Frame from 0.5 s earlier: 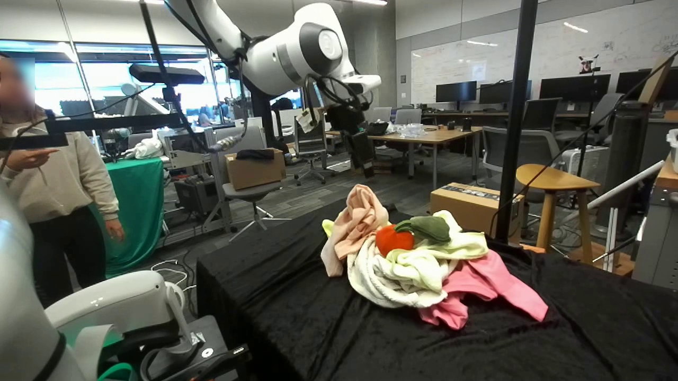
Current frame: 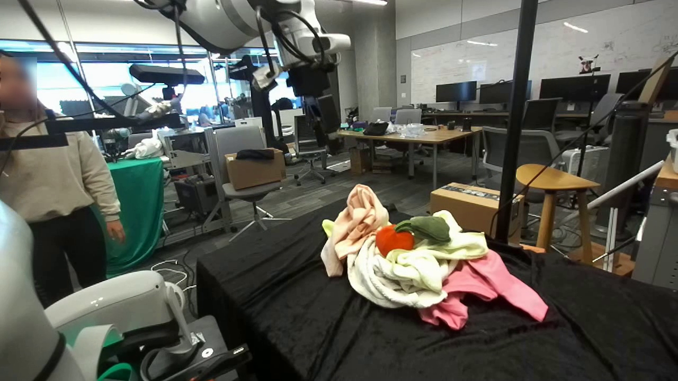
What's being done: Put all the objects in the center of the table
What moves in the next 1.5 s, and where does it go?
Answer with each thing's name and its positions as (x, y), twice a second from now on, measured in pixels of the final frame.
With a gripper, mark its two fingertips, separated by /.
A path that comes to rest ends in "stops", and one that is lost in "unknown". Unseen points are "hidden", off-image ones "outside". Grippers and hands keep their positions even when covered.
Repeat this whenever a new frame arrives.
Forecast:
gripper: (338, 150)/(325, 146) (278, 100)/(270, 105) (243, 72)/(240, 81) (248, 86)/(249, 92)

